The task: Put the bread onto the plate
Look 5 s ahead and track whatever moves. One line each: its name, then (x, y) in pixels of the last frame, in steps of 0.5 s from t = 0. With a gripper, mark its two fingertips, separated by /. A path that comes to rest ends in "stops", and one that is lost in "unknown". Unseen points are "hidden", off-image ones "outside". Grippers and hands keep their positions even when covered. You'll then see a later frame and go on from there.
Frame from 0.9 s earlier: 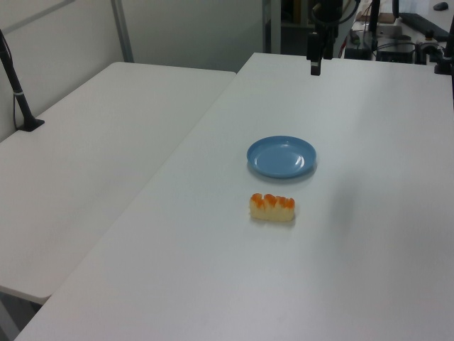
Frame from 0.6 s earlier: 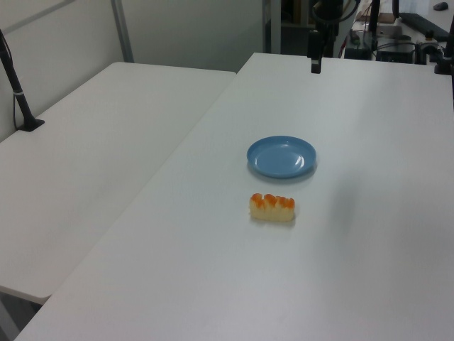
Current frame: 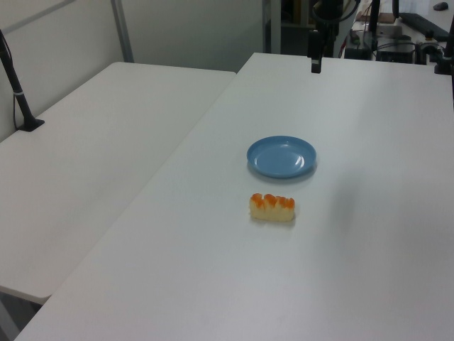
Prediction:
yellow bread with orange top: (272, 207) (272, 207) (272, 207) (272, 207) (272, 207) (272, 207) (272, 207) (268, 200) (273, 158) (280, 148) (280, 155)
gripper: (328, 58)/(316, 73) (327, 59)/(316, 73) (316, 78)/(305, 91) (307, 103)/(299, 119) (287, 145)/(278, 164) (281, 181)/(270, 202) (280, 200)/(271, 221) (272, 203)/(269, 209) (277, 162)/(274, 168) (286, 146)/(284, 152) (286, 149)/(281, 163)

